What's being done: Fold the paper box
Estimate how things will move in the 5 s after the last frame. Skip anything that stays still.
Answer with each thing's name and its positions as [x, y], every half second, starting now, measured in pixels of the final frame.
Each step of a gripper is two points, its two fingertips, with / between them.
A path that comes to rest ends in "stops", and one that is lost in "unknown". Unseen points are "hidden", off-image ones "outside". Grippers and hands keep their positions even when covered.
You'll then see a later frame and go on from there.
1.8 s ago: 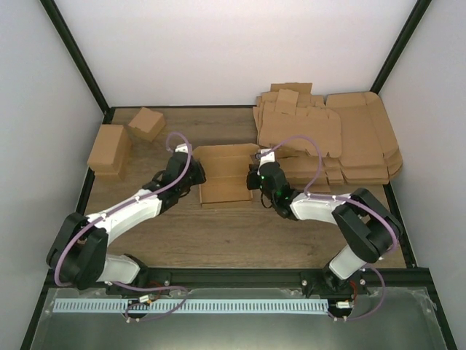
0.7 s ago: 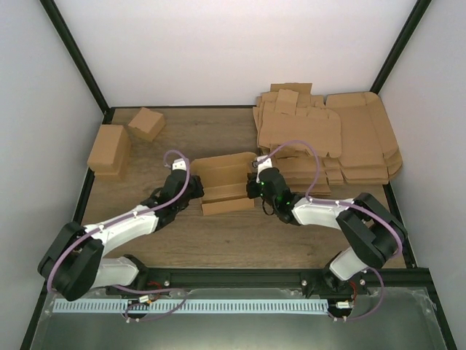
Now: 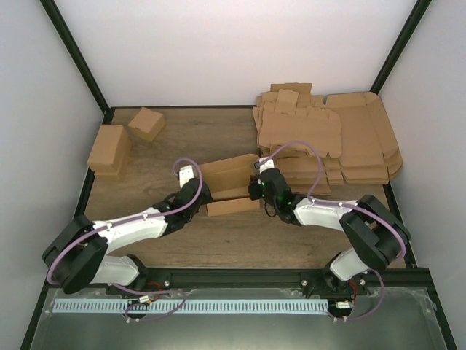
brown cardboard box: [230, 187] [228, 195] [229, 199] [231, 202] [232, 204] [233, 207] [234, 209] [235, 211] [238, 217] [238, 219] [236, 222]
robot's left gripper: [204, 184]/[204, 184] [201, 189]/[201, 189] [204, 193]/[204, 193] [206, 198]/[206, 198] [194, 199]/[218, 200] [211, 169]/[235, 182] [230, 185]/[242, 199] [236, 193]/[236, 193] [242, 202]/[242, 203] [241, 207]/[241, 207] [243, 214]/[243, 214]
robot's right gripper: [251, 177]/[252, 177] [244, 185]/[255, 181] [248, 194]/[253, 193] [256, 196]/[256, 196] [257, 197]/[257, 197] [257, 196]/[257, 196] [256, 196]/[256, 196] [254, 199]/[260, 196] [254, 203]/[264, 198] [256, 209]/[261, 207] [259, 209]/[270, 206]

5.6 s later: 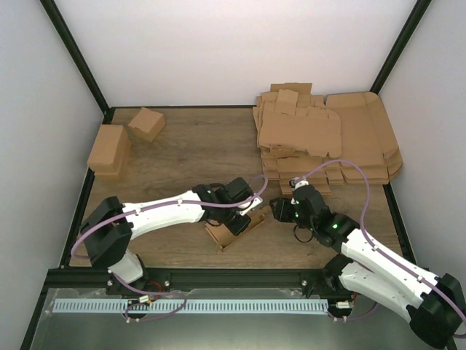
robot's left gripper: [245, 225]/[246, 226] [238, 206]/[258, 222] [206, 191]/[228, 196] [211, 199]/[226, 201] [217, 207]/[227, 208] [222, 212]/[230, 212] [222, 212]/[229, 212] [222, 212]/[229, 212] [225, 214]/[232, 214] [226, 214]/[234, 214] [222, 211]/[236, 210]
robot's right gripper: [270, 202]/[282, 203] [269, 209]/[281, 211] [268, 221]/[272, 222] [265, 241]/[265, 241] [255, 235]/[255, 235] [245, 222]/[245, 222] [250, 220]/[250, 220] [251, 226]/[251, 226] [249, 225]/[249, 225] [248, 226]/[248, 226] [245, 238]/[245, 238]

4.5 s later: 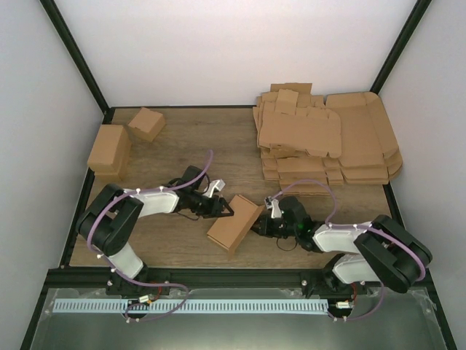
brown cardboard box: [235, 225] [232, 225] [227, 222] [214, 209] [215, 206] [217, 206] [222, 209] stops
robot's left gripper: [226, 214]/[234, 214] [222, 210]/[236, 210] [205, 212]/[223, 213] [197, 213]/[217, 210] [192, 205]/[212, 200] [199, 215]/[207, 212] [204, 216]/[210, 212] [196, 210]/[212, 205] [198, 216]/[217, 212] [204, 212]/[219, 208] [202, 207]/[206, 206]
robot's right gripper: [248, 226]/[248, 226] [245, 239]/[245, 239] [240, 234]/[240, 234] [227, 207]/[227, 207] [236, 202]/[236, 202] [235, 222]/[235, 222] [231, 227]/[231, 227] [236, 223]/[237, 223] [247, 208]/[256, 207] [241, 208]/[248, 207] [240, 208]/[241, 208]

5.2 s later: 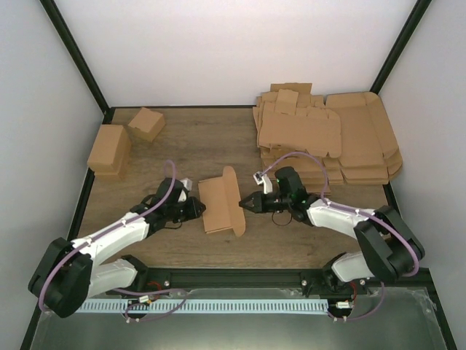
brown cardboard box: [221, 203] [231, 198] [240, 193] [239, 191] [232, 189] [222, 191] stops
robot's left gripper: [202, 208]/[205, 208] [212, 208]/[215, 207] [218, 195]/[221, 195] [229, 190]/[229, 190] [223, 194]/[223, 194] [216, 203]/[216, 203] [207, 195]/[215, 193] [181, 179]/[202, 175] [202, 171]/[224, 178] [212, 168]/[232, 183] [205, 163]/[229, 176]
robot's right gripper: [240, 203]/[240, 203] [239, 188]/[240, 188] [249, 179]/[253, 179] [265, 186]/[268, 186] [266, 191]/[270, 192] [248, 195]/[251, 196] [229, 207]/[232, 207] [218, 211]/[221, 211] [215, 208]/[218, 207] [241, 195]/[245, 195] [244, 168]/[259, 161]

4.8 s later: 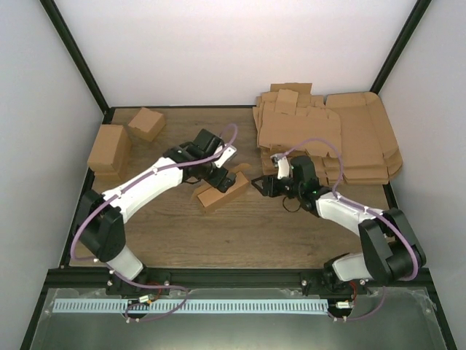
brown cardboard box: [222, 190] [223, 190] [223, 188] [221, 184] [219, 180] [219, 180] [218, 181] [218, 181] [216, 183] stops
robot's left gripper: [213, 167]/[233, 182] [189, 178]/[215, 184] [178, 186]/[203, 184] [180, 182]/[201, 182] [170, 172]/[190, 172] [190, 172]/[193, 172] [191, 173]/[191, 173] [191, 173]/[191, 173] [189, 178]/[189, 178] stops
robot's right gripper: [252, 182]/[261, 180] [241, 164]/[254, 153] [240, 168]/[245, 161] [245, 168]/[245, 167] [245, 167]/[245, 167] [246, 167]/[246, 167] [243, 167]/[243, 167] [242, 166]/[242, 166] [239, 168]/[239, 168] [240, 172]/[241, 172] [241, 172]/[241, 172]

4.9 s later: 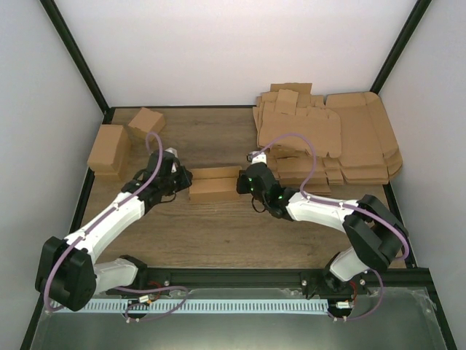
robot's left gripper: [189, 176]/[192, 175] [179, 180]/[201, 175] [177, 172]/[200, 171] [180, 176]/[196, 177] [178, 180]/[191, 181] [183, 181]/[185, 181] [185, 182]/[185, 182] [185, 181]/[185, 181] [185, 183]/[185, 183] [186, 186]/[186, 186] [188, 186]/[189, 186]
robot's right gripper: [240, 173]/[240, 173] [237, 174]/[241, 173] [233, 185]/[251, 178] [215, 197]/[215, 197] [203, 191]/[203, 191] [201, 187]/[201, 187] stops

